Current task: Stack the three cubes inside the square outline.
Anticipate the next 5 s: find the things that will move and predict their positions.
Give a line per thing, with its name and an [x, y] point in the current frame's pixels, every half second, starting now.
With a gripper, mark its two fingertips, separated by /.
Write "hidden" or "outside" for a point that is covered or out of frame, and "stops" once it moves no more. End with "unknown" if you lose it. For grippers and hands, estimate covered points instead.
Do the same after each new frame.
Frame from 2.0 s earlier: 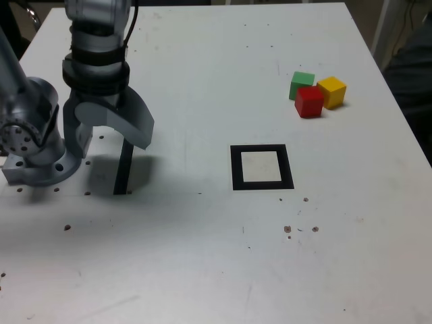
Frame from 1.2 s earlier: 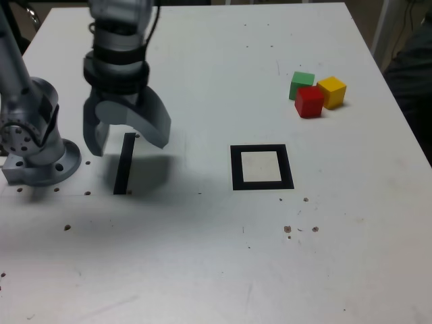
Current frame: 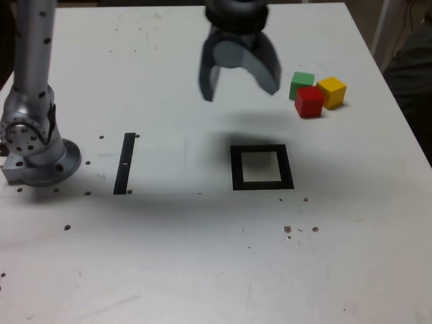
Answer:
red cube: [309, 102] [309, 102] [309, 102] [309, 102] [309, 102] [309, 102] [309, 102] [306, 101] [303, 99] [300, 97] [283, 95]
gripper: [272, 109]/[216, 94] [317, 101]/[263, 85] [330, 96]/[279, 79] [323, 108]/[277, 82] [320, 123]/[276, 95] [320, 135]/[277, 107] [327, 135]/[286, 109] [311, 128]/[286, 113] [300, 119]/[287, 112] [297, 117]/[284, 109] [281, 115]/[266, 108]

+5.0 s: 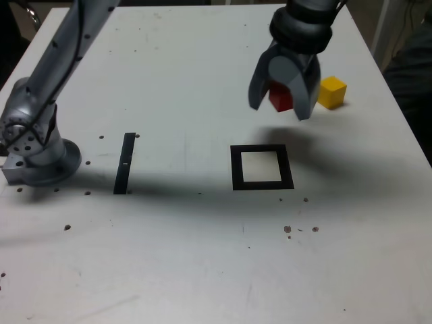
red cube: [283, 95] [263, 111] [263, 134] [263, 153] [264, 155] [265, 157] [269, 159] stops
gripper: [281, 115]/[266, 108] [262, 132]/[245, 127] [262, 154]/[245, 153] [262, 173]/[246, 173] [265, 180]/[249, 180] [277, 180]/[248, 178] [300, 181]/[249, 178] [299, 159]/[245, 158] [302, 113]/[245, 112] [330, 96]/[273, 93] [362, 94]/[306, 94]

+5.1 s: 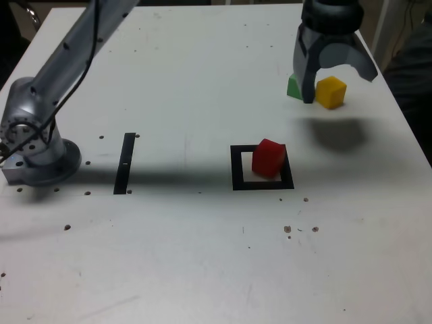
yellow cube: [331, 92] [331, 92] [331, 93] [331, 93] [331, 94] [329, 94] [326, 94] [319, 95] [297, 106] [273, 116] [267, 126]
gripper: [365, 95]/[310, 96] [365, 94]/[314, 98] [365, 86]/[318, 94] [360, 91]/[317, 100] [348, 99]/[318, 105] [330, 104]/[318, 107] [328, 106]/[316, 108] [325, 107]/[311, 108] [298, 120]/[281, 118] [277, 134]/[259, 130] [273, 142]/[256, 137]

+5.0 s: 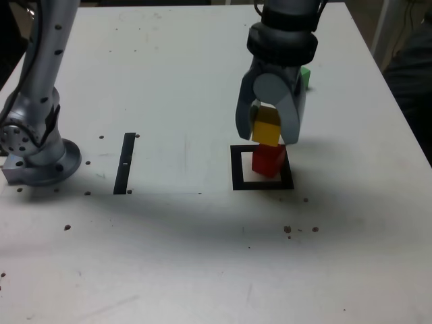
yellow cube: [267, 126] [269, 134] [269, 136] [271, 137] stops
green cube: [295, 79] [295, 79] [295, 79] [295, 79] [295, 79] hidden [295, 79] [297, 79] [301, 80] [305, 80] [305, 80]
gripper: [273, 142]/[256, 137] [276, 151]/[259, 146] [276, 153]/[260, 148] [315, 162]/[255, 144] [311, 155]/[251, 138] [307, 107]/[249, 93] [324, 86]/[270, 76] [330, 96]/[281, 87] [333, 102]/[285, 85] [328, 102]/[285, 82] [321, 103]/[287, 86]

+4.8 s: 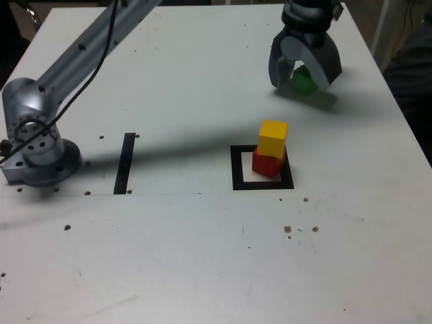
green cube: [305, 80] [304, 80] [302, 79] [298, 73] [286, 68] [273, 69] [268, 86] [269, 105] [273, 117] [275, 118] [276, 118]
gripper: [327, 104]/[286, 85] [308, 96]/[292, 88] [305, 93]/[293, 86] [305, 92]/[292, 85] [295, 83]/[280, 77] [280, 83]/[263, 78] [274, 101]/[255, 97] [276, 123]/[257, 118] [280, 135]/[260, 129] [321, 142]/[258, 123] [315, 142]/[254, 122]

